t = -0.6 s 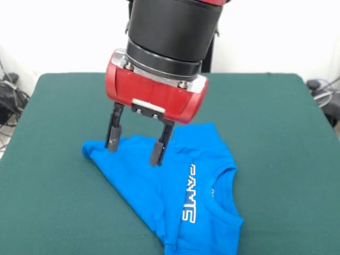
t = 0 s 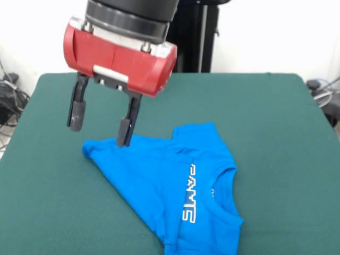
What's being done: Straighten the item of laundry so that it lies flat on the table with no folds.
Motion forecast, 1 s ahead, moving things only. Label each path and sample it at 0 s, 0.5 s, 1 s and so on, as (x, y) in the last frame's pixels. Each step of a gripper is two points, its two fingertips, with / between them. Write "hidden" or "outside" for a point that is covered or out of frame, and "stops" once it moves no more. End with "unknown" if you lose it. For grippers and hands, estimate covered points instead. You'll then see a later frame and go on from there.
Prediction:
gripper: (120, 146)/(85, 134) (135, 129)/(100, 117) (204, 131)/(170, 121)

